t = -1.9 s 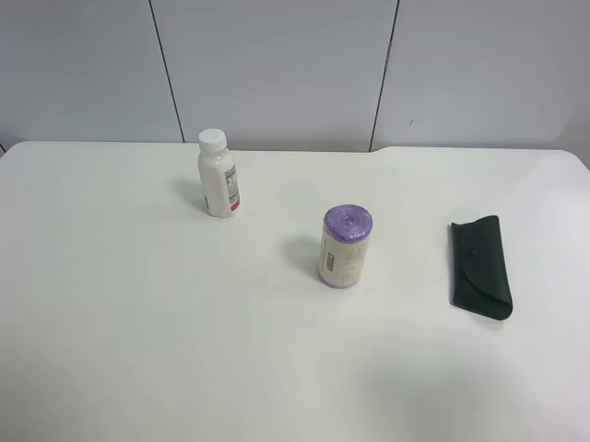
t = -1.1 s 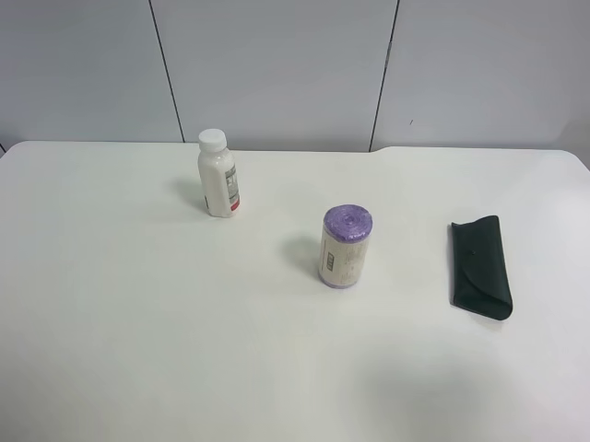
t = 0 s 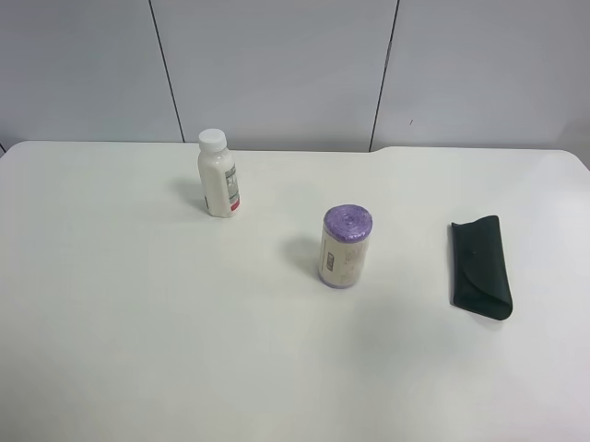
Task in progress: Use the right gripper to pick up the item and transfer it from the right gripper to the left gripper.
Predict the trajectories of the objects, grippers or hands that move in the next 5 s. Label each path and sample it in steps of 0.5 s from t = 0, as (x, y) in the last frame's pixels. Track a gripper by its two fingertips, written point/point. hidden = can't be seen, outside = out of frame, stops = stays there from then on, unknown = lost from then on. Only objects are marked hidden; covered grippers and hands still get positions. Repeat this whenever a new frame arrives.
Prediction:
black leather glasses case: (480, 267) (480, 267) (480, 267) (480, 267) (477, 267) (485, 262) (505, 226) (477, 171) (364, 153) (300, 213) (236, 273)
right gripper: outside outside (454, 271)/(533, 273) (437, 290)/(510, 294) (446, 296)/(505, 297) (461, 294)/(515, 290) (483, 267)/(539, 260) (466, 226)/(523, 213) (383, 217)/(428, 198) (343, 276)/(374, 246) (303, 334)/(320, 295)

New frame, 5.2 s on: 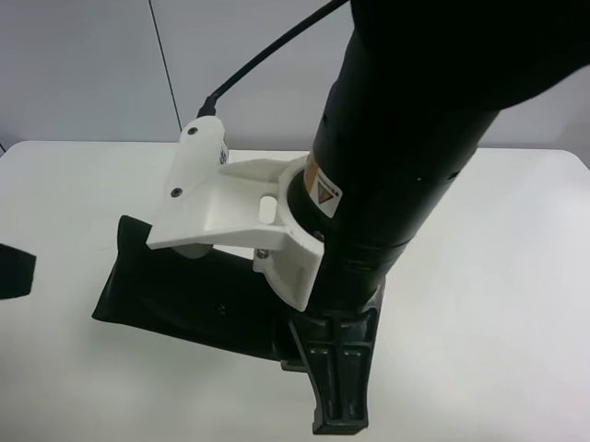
black leather glasses case: (210, 297) (172, 288) (127, 264) (102, 238) (102, 234) (105, 236) (105, 237) (105, 237) (105, 237) (105, 237) (115, 222)
right gripper: (288, 357)/(299, 315) (260, 364)/(273, 318) (217, 348)/(233, 301) (187, 328)/(206, 280) (207, 329)/(226, 261) (307, 345)/(322, 193) (584, 360)/(560, 173) outside outside outside outside
left gripper: (33, 274)/(0, 336) (84, 198)/(56, 275) (99, 163)/(75, 237) (93, 170)/(79, 217) (91, 182)/(81, 207) (92, 194)/(83, 212) (92, 196)/(83, 214) (92, 196)/(83, 214) (92, 196)/(83, 214) (92, 196)/(83, 214) (103, 185)/(94, 202)

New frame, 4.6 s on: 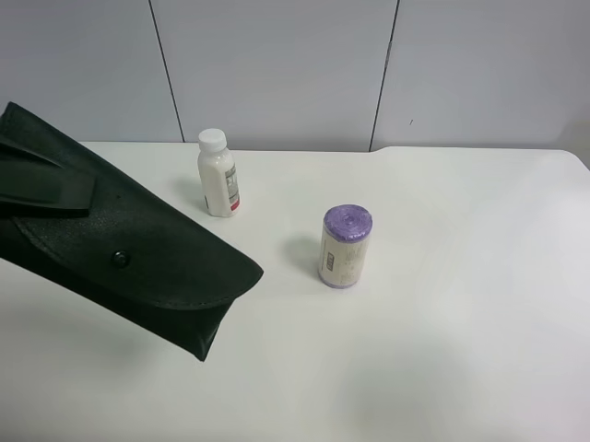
black leather glasses case: (105, 237) (118, 218) (130, 199) (142, 180) (131, 202) (119, 225) (110, 246) (119, 250) (129, 255) (135, 258) (135, 258)
left gripper: (92, 196)/(83, 214) (106, 182)/(96, 198) (119, 168)/(110, 183) (132, 153)/(123, 168) (128, 168)/(113, 189) (123, 184)/(102, 211) (119, 198)/(92, 230) outside outside outside outside

